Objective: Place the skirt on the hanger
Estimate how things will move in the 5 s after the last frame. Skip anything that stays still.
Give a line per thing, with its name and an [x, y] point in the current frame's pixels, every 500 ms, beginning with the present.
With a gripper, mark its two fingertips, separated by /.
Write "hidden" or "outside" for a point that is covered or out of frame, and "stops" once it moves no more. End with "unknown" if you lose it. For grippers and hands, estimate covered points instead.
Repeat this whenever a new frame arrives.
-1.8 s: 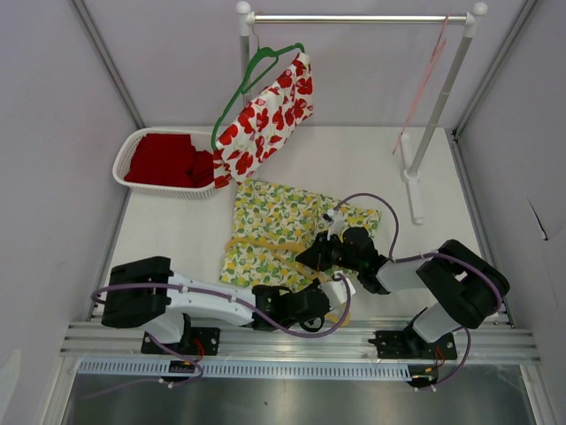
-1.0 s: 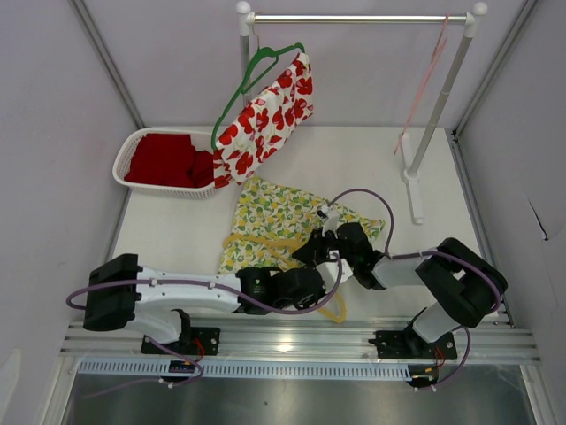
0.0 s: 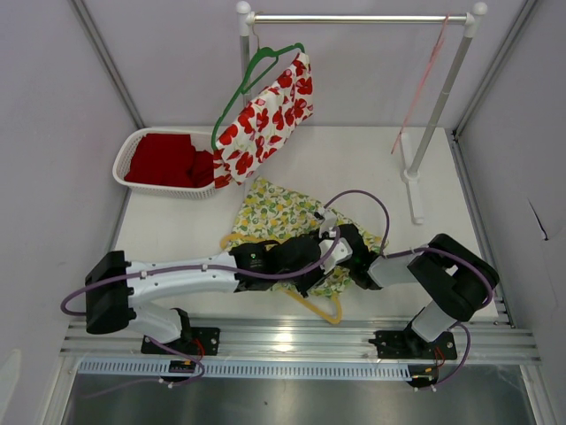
lemon-print skirt: [299, 243] [299, 249] [299, 253] [300, 253] [299, 254] [299, 255] [298, 256] [298, 257] [299, 263] [302, 268] [302, 267]
yellow hanger: [287, 267] [289, 265] [291, 263] [294, 260] [296, 259] [299, 255] [302, 252] [303, 251] [308, 253] [322, 253] [319, 252]
robot's left gripper: [323, 281]/[323, 281] [324, 284]/[324, 284] [311, 305]/[316, 318] [273, 284]/[289, 289] [270, 285]/[275, 285] [266, 283]/[269, 283] [259, 284]/[261, 284] [258, 285]/[260, 285] [255, 288]/[257, 287] [255, 287]/[257, 287] [256, 285]/[261, 284]
robot's right gripper: [292, 255]/[293, 255] [292, 254]/[292, 254] [294, 251]/[295, 251] [298, 249]/[299, 249] [298, 249]/[299, 249] [301, 245]/[301, 245] [304, 242]/[305, 242] [306, 240]/[306, 240] [308, 246]/[309, 246] [320, 243]/[321, 243] [316, 244]/[317, 244]

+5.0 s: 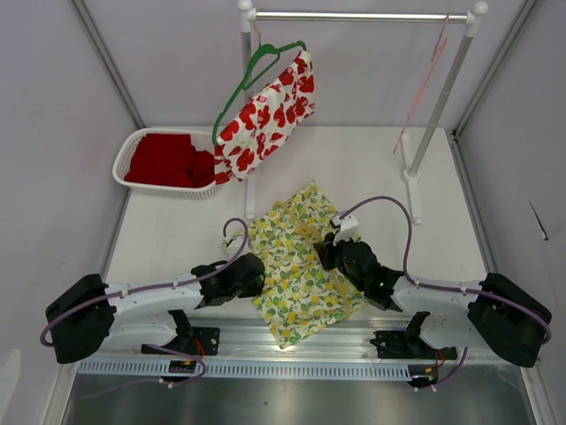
lemon-print skirt: [302, 267] [301, 266] [310, 259] [319, 216] [330, 162] [342, 121] [341, 99] [330, 101] [311, 101] [303, 101] [312, 118]
yellow hanger: [319, 252] [318, 251] [327, 238] [330, 197] [340, 142] [354, 103] [355, 77] [341, 84] [319, 85] [308, 85] [311, 87]
green hanger: [254, 78] [254, 78] [254, 78] [254, 78] [254, 78] [255, 78] [257, 79] [257, 80] [260, 80] [270, 86] [270, 85]
robot's left gripper: [256, 285]/[261, 284] [258, 281]/[269, 281] [261, 236]/[278, 238] [238, 226]/[254, 229] [234, 229]/[250, 232] [239, 232]/[255, 238] [245, 232]/[262, 238] [246, 231]/[263, 238] [244, 231]/[261, 238] [242, 230]/[260, 237] [240, 227]/[258, 235]
robot's right gripper: [316, 244]/[317, 244] [314, 245]/[315, 245] [318, 233]/[319, 232] [324, 176]/[326, 176] [336, 124]/[337, 123] [352, 78]/[353, 78] [356, 51]/[357, 51] [339, 62]/[340, 62] [311, 62]/[312, 61] [288, 68]/[303, 64] [296, 86]/[332, 79]

